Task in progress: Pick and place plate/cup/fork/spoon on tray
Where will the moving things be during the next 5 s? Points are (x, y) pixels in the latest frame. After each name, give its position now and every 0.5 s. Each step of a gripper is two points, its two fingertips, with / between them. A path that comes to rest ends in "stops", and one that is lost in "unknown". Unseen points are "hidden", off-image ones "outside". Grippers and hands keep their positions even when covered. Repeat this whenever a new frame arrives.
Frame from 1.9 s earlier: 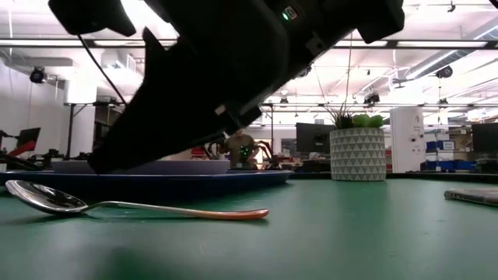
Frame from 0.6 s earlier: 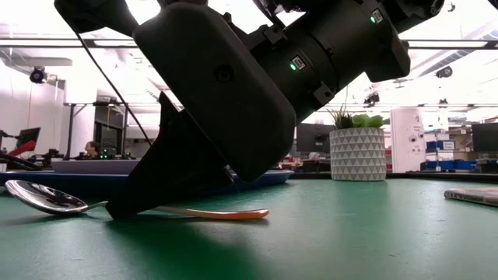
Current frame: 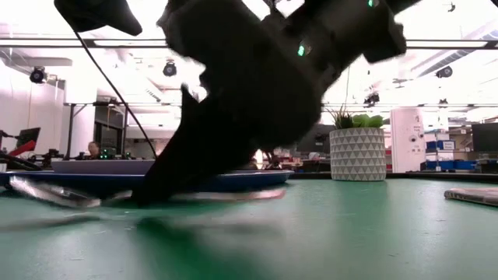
metal spoon with orange handle: (148, 194) (206, 121) (251, 70) (246, 107) (228, 127) (217, 140) (213, 150) (218, 155) (224, 163) (225, 166) hidden
robot's left gripper: (136, 29)/(136, 29) (151, 15)/(151, 15) (162, 8)/(162, 8) outside outside outside (161, 3)/(161, 3) (160, 8)/(160, 8) stops
robot's right gripper: (141, 189)/(141, 189) (213, 80)/(213, 80) (243, 70)/(243, 71) (239, 111)/(239, 111) (221, 122)/(222, 122) (200, 139)/(201, 139) (208, 150)/(208, 150) (212, 153)/(212, 153) (219, 162)/(220, 162) (219, 163)/(219, 163) (219, 173)/(219, 173)

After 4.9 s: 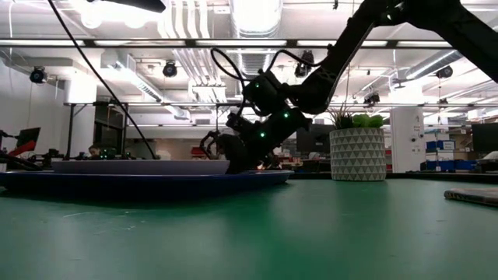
lavender plate: (141, 167) (141, 167) (141, 167) (141, 167) (141, 167) (140, 167) (135, 167) (131, 167) stops
robot's left gripper: (161, 9)/(161, 9) (160, 9)/(160, 9) (160, 9)/(160, 9) (160, 9)/(160, 9) (161, 9)/(161, 9) (160, 9)/(160, 9) (161, 9)/(161, 9) (161, 9)/(161, 9) (161, 9)/(161, 9) (160, 10)/(160, 10) (163, 27)/(163, 27)
robot's right gripper: (219, 172)/(219, 172) (217, 171)/(218, 171) (216, 168)/(216, 168) (216, 167)/(216, 167) (216, 167)/(216, 167) (215, 168)/(215, 168) (215, 175)/(216, 175) (216, 175)/(216, 175) (215, 172)/(219, 172) (226, 134)/(231, 136) (255, 93)/(257, 95)

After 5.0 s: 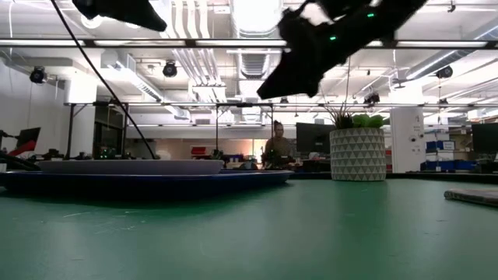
robot's left gripper: (163, 27)/(163, 27) (178, 94)/(178, 94) (172, 115)/(172, 115) (153, 104)/(153, 104) (155, 31)/(155, 31) outside outside outside outside outside outside
robot's right gripper: (255, 93)/(257, 95) (286, 73)/(286, 75) (298, 80)/(298, 83) (300, 58)/(299, 60) outside outside/(326, 2) stops

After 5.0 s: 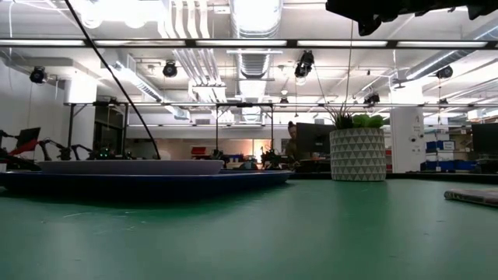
orange cup: hidden hidden hidden (75, 19) (130, 41) (180, 77) (168, 110) (169, 136) (165, 144) (160, 153) (161, 155)
robot's left gripper: outside outside outside outside outside (179, 59)/(179, 59) (168, 89)/(168, 89) (170, 117)/(170, 117) (168, 122)/(168, 122) (161, 135)/(161, 135) (162, 137)/(162, 137)

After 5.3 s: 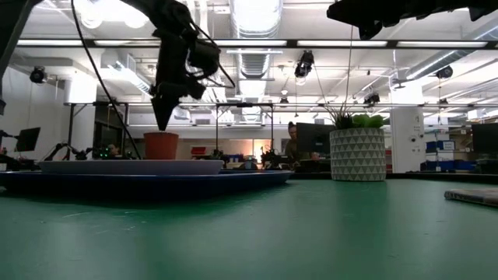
robot's left gripper: (161, 129)/(162, 129) (178, 91)/(179, 90) (157, 84)/(157, 82) (137, 85)/(135, 82) (125, 98)/(123, 94) (128, 101)/(126, 98) (129, 117)/(127, 115) (130, 126)/(128, 124) (127, 136)/(126, 135) (124, 146)/(123, 145) (121, 156)/(119, 155)
robot's right gripper: (328, 8)/(327, 10) (329, 10)/(327, 12) (330, 23)/(329, 25) (332, 42)/(331, 43) (360, 34)/(359, 35) (385, 31)/(383, 32) (387, 51)/(386, 52) (385, 62)/(384, 64) (386, 85)/(385, 87) stops

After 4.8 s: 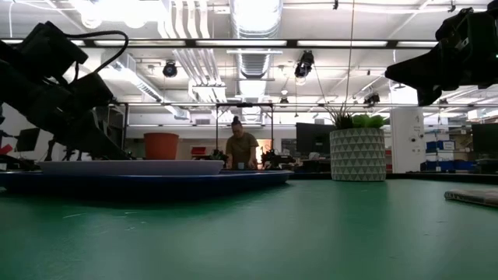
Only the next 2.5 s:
robot's left gripper: (122, 152)/(121, 151) (118, 162)/(116, 161) (114, 170)/(112, 169) stops

